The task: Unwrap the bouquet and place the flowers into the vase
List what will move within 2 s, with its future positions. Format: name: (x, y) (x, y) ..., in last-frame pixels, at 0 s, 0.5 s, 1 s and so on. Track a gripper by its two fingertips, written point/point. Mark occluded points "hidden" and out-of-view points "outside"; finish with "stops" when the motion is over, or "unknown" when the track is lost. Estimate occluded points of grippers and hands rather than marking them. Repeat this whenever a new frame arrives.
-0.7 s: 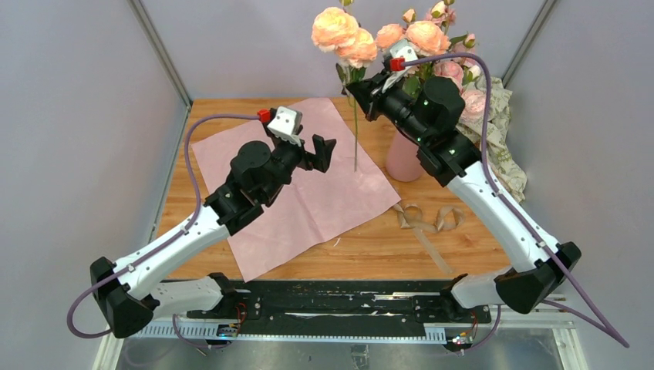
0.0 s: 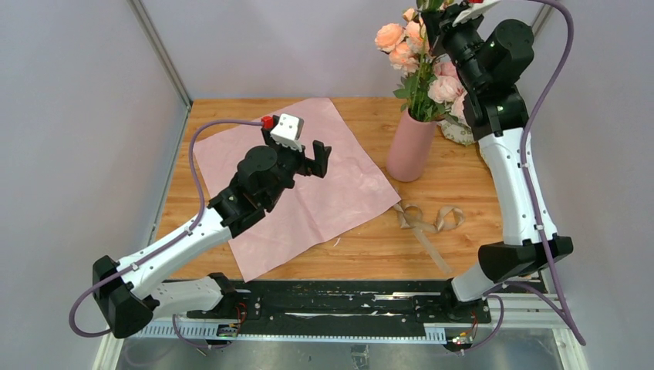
peach rose stem: (425, 31) (413, 51) (404, 69) (404, 75) (404, 82)
robot's right gripper: (425, 11)/(425, 11) (416, 72)/(416, 72) (407, 84)/(430, 75) (416, 75)/(423, 72) (424, 75)/(445, 65)

